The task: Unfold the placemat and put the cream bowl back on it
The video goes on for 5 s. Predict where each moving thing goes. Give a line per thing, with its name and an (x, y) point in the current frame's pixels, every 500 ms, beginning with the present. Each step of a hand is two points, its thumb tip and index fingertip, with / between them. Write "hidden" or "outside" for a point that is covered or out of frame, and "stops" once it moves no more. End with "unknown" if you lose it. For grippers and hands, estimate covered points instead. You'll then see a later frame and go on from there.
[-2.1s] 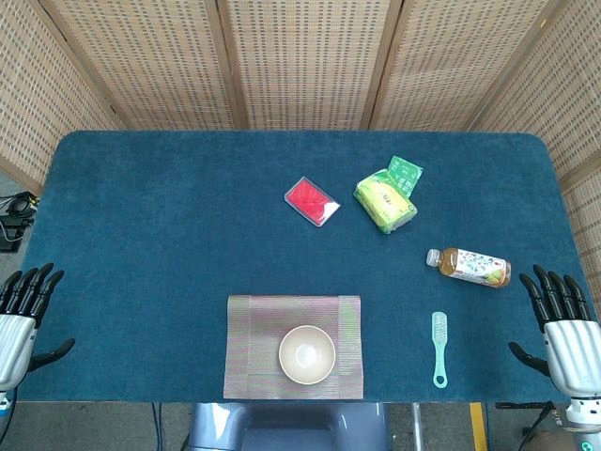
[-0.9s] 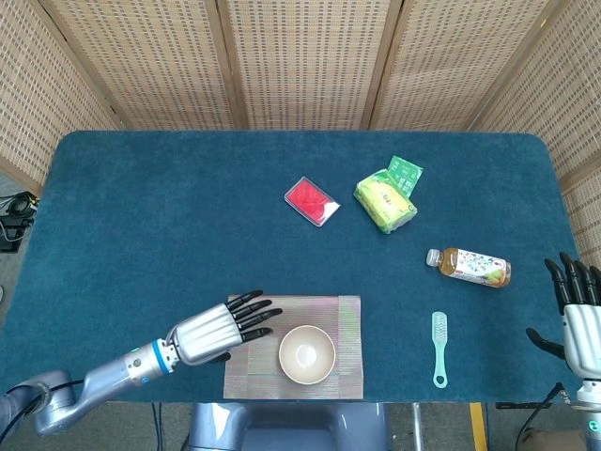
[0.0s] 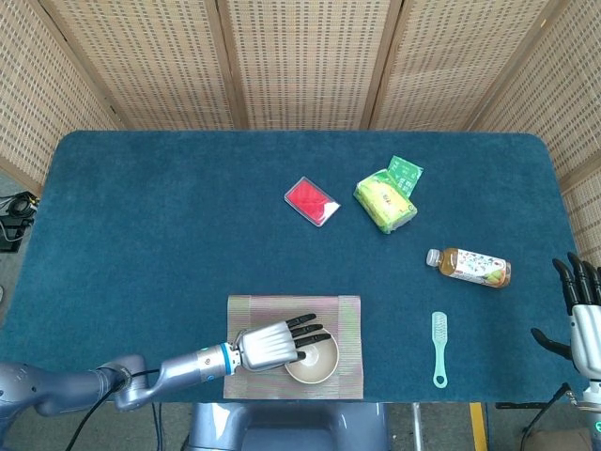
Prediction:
cream bowl: (311, 355) (317, 317) (240, 233) (175, 214) (159, 228) (161, 224) stops
left robot hand: (285, 362)/(305, 355) (289, 322)/(307, 312) (219, 253)/(223, 247) (164, 238)/(166, 219) (155, 249)/(158, 195) (199, 300)/(216, 269) (213, 378)/(236, 362) (223, 395)/(246, 382) (233, 392)/(253, 383) stops
right robot hand: (532, 330)/(554, 259) (530, 332)/(550, 262) (525, 333)/(543, 264) (520, 334)/(535, 266) (516, 336)/(530, 267) stops

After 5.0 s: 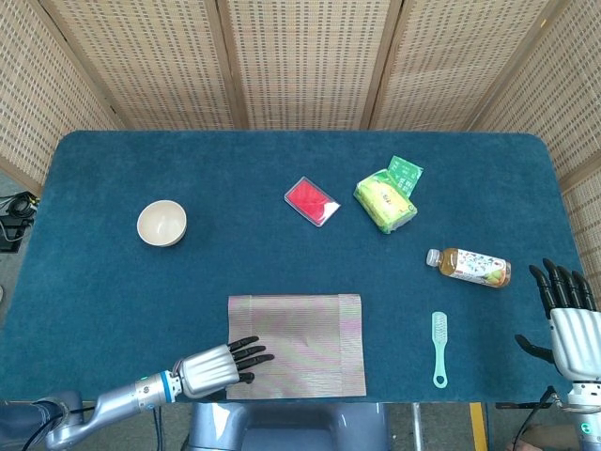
brown woven placemat: (296, 347) (300, 343) (302, 340) (302, 328) (300, 308) (293, 295) stops
left robot hand: (234, 391)/(249, 382) (241, 387)/(252, 383) (246, 383)/(250, 381) (246, 327)/(250, 323) (242, 238)/(245, 232) (223, 226)/(224, 202) (193, 221)/(186, 155) (113, 266)/(91, 195) (100, 279)/(80, 208) (102, 279)/(83, 208) (104, 279)/(85, 208)
right robot hand: (516, 335)/(530, 266) (516, 335)/(532, 266) (516, 336)/(531, 267) (518, 336)/(532, 266) (518, 335)/(533, 265) (516, 335)/(529, 265) (497, 335)/(498, 267) (422, 362)/(385, 315) (371, 365)/(336, 342) (346, 364)/(316, 347) (339, 358)/(313, 342)

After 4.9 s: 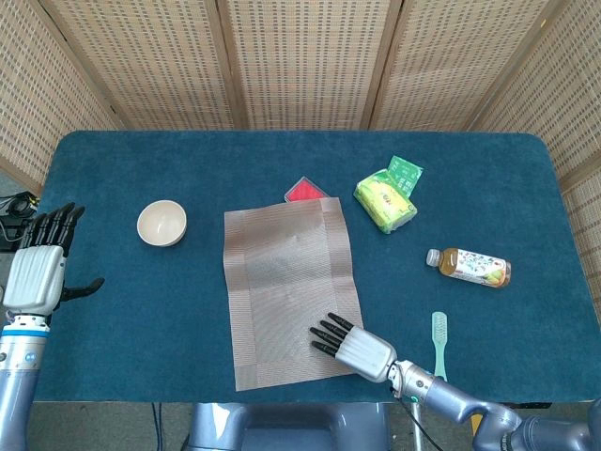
brown woven placemat: (293, 295) (290, 291) (300, 308) (338, 326) (367, 295) (382, 280) stops
left robot hand: (103, 279)/(85, 208) (106, 281)/(88, 210) (110, 285)/(96, 212) (113, 287)/(100, 214) (113, 285)/(100, 213) (116, 288)/(103, 216) (147, 286)/(154, 220) (224, 298)/(254, 262) (268, 296)/(295, 275) (296, 301)/(320, 289) (298, 301)/(321, 289)
right robot hand: (340, 359)/(313, 343) (333, 352)/(316, 340) (340, 365)/(331, 358) (403, 352)/(394, 346) (414, 268)/(396, 270) (442, 218)/(413, 216) (472, 256)/(442, 191) (483, 292)/(500, 226) (480, 296)/(500, 232) (484, 295)/(506, 231) (485, 296)/(508, 231)

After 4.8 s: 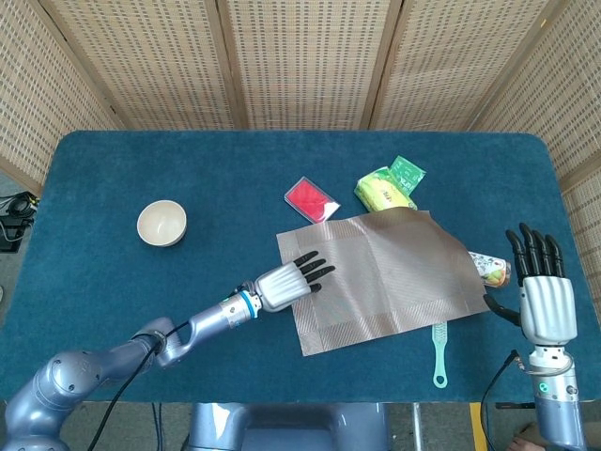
brown woven placemat: (379, 278) (379, 278) (380, 277) (385, 276) (387, 275) (387, 275) (383, 276) (351, 284) (312, 293) (287, 298) (273, 300)
left robot hand: (296, 301)/(319, 288) (302, 301)/(323, 290) (306, 299)/(325, 288) (311, 296)/(327, 286) (314, 295)/(328, 286) (314, 295)/(326, 286) (306, 295)/(317, 287) (267, 300)/(277, 292) (223, 305)/(233, 298) (196, 309)/(207, 302) (182, 311)/(193, 304)
right robot hand: (485, 296)/(507, 231) (486, 296)/(510, 231) (486, 297)/(512, 232) (486, 298)/(512, 232) (486, 298)/(511, 233) (486, 299)/(510, 234) (484, 299)/(508, 234) (483, 300)/(503, 235) (479, 302)/(498, 237) (476, 304)/(493, 240) (475, 307)/(492, 241)

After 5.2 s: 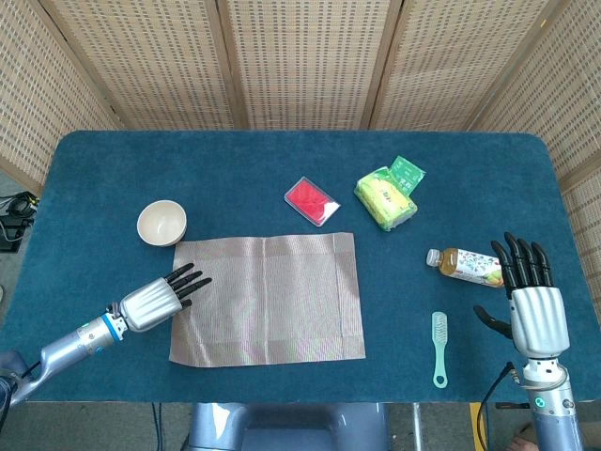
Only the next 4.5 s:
cream bowl: (161, 224) (161, 224) (161, 224) (161, 224) (161, 224) (167, 213) (239, 271) (250, 303) (259, 308) (260, 301)
left robot hand: (177, 312)/(187, 304) (163, 325)/(208, 288) (149, 278)/(172, 239) (136, 249)/(144, 223) (151, 246)/(151, 240) (156, 241)/(156, 234) (215, 289)/(219, 284) (235, 309)/(248, 300) (245, 311)/(260, 300) (242, 306)/(273, 285)

